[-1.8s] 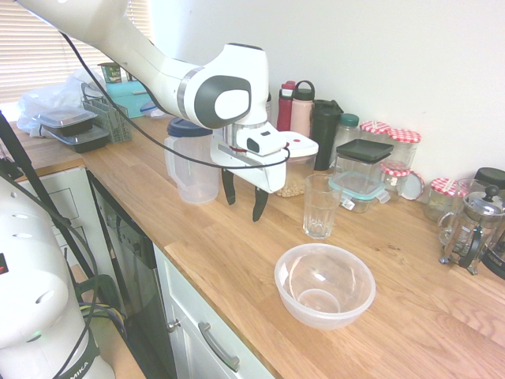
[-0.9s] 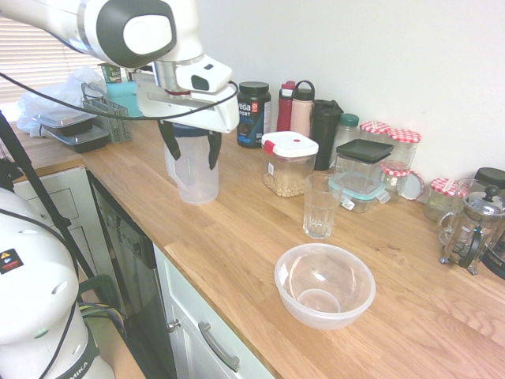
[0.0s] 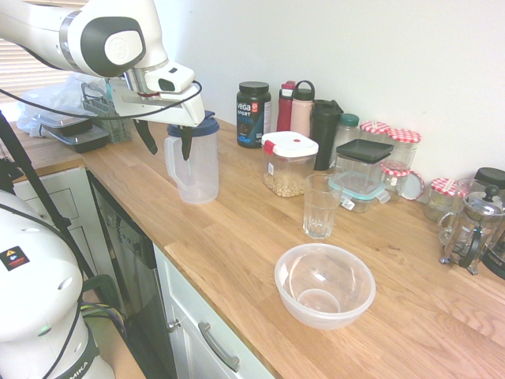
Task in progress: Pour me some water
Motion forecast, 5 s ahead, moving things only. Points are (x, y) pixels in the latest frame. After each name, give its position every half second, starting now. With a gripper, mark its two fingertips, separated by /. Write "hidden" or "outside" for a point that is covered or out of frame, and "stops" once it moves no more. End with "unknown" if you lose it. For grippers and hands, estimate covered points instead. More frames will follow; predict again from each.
clear plastic pitcher with blue lid: (194, 159) (194, 159) (193, 159) (191, 159) (221, 148) (259, 133) (330, 130) (396, 137) (413, 169) (397, 196) (387, 199)
gripper: (186, 155)/(157, 150) (188, 152)/(164, 148) (184, 156)/(172, 154) (179, 155)/(177, 154) (186, 131)/(183, 131) (258, 118)/(255, 118) (362, 131)/(359, 132) (419, 127)/(417, 127) (471, 161)/(469, 162) (420, 170)/(418, 171) (401, 177)/(399, 178)

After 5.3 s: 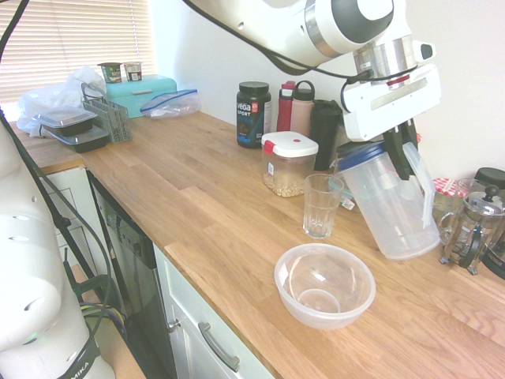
clear plastic pitcher with blue lid: (387, 200) (389, 208) (387, 197) (384, 180) (380, 163) (308, 155) (235, 146) (213, 148) (198, 150) (198, 155) (200, 155)
gripper: (408, 170)/(406, 171) (401, 177)/(399, 179) (400, 174)/(398, 176) (397, 166)/(395, 167) (398, 125)/(396, 127) (326, 102)/(323, 104) (244, 138)/(241, 138) (203, 139)/(201, 139) (186, 145)/(184, 145) (189, 154)/(187, 153) (193, 152)/(191, 151)

